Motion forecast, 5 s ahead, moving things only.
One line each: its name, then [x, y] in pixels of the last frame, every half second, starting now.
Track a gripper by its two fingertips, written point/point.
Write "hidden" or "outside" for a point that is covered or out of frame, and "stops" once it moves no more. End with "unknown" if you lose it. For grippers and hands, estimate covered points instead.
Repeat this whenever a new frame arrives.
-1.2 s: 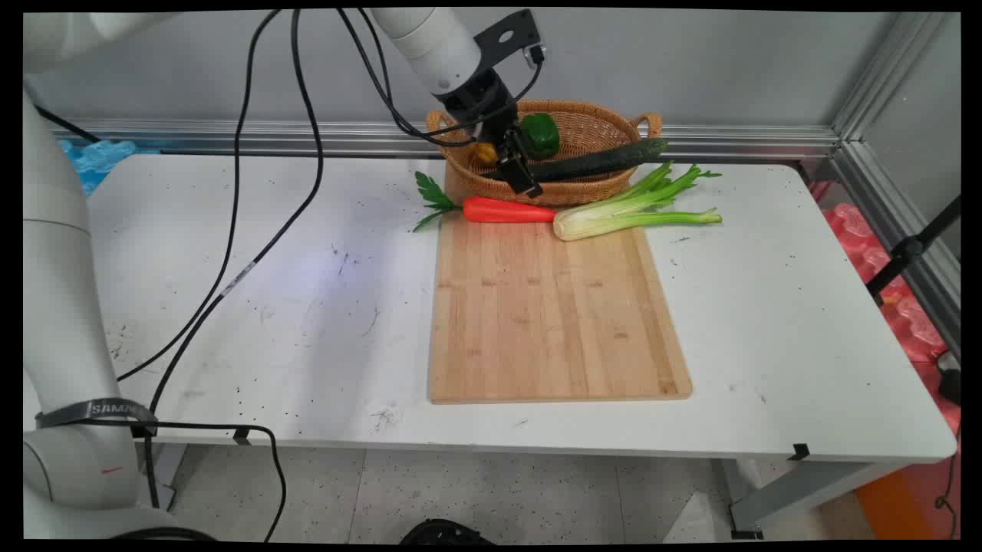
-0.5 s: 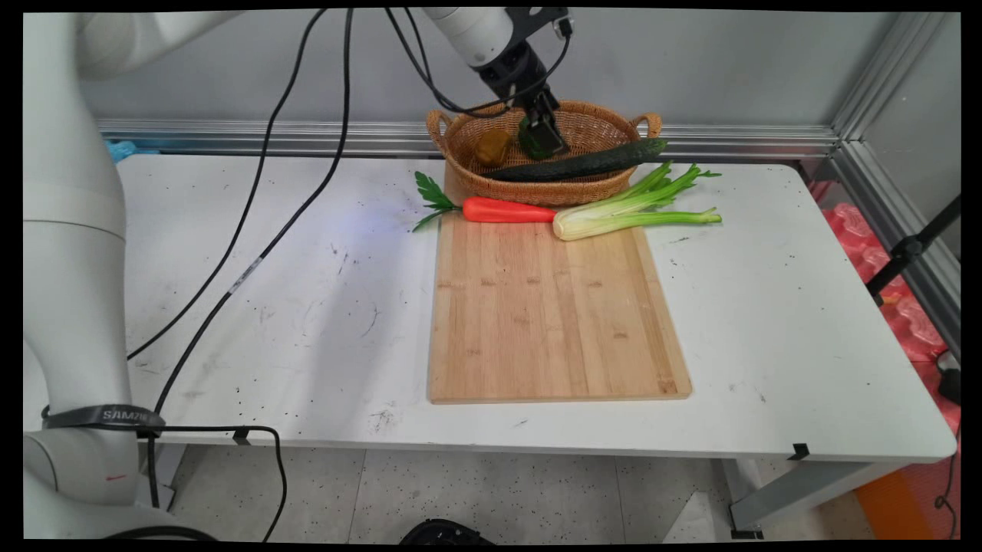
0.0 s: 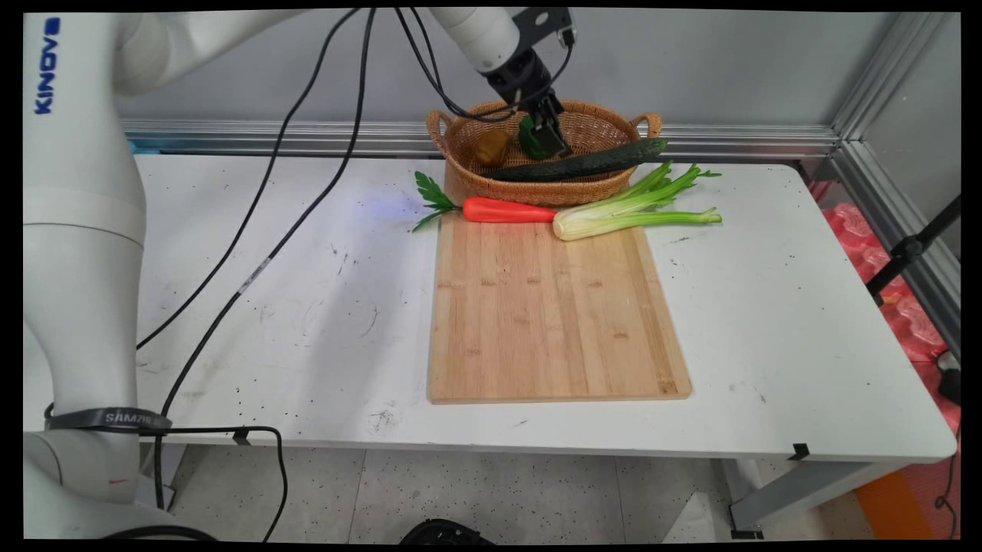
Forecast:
dark green cucumber: [580, 163] [580, 163] [580, 163] [578, 162] [583, 157] [601, 151] [623, 151] [619, 190] [603, 235] [588, 273] [581, 295]
black robot gripper: [566, 156]/[552, 144] [563, 175]/[552, 159] [569, 181]/[559, 162] [574, 178]/[566, 160] [581, 170]/[573, 153] [600, 165]/[593, 147] [623, 167]/[615, 148] [622, 210]/[614, 189] [610, 257]/[603, 234] [598, 293]/[591, 270] [589, 314]/[584, 291]

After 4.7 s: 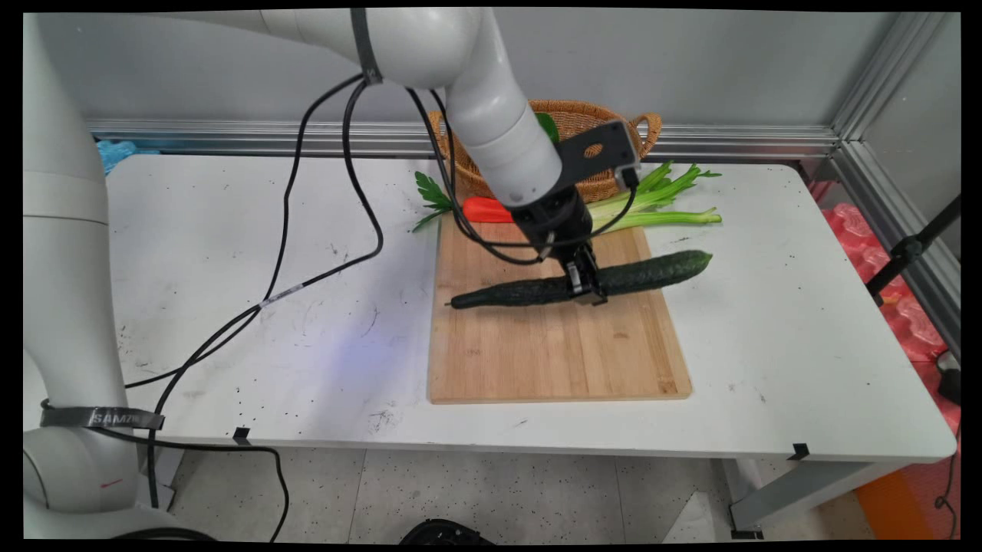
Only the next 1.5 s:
dark green cucumber: [585, 284] [580, 301] [576, 319] [574, 333]
black robot gripper: [594, 304]/[588, 281] [587, 320]/[582, 297] [582, 337]/[577, 313] [580, 350]/[575, 324]

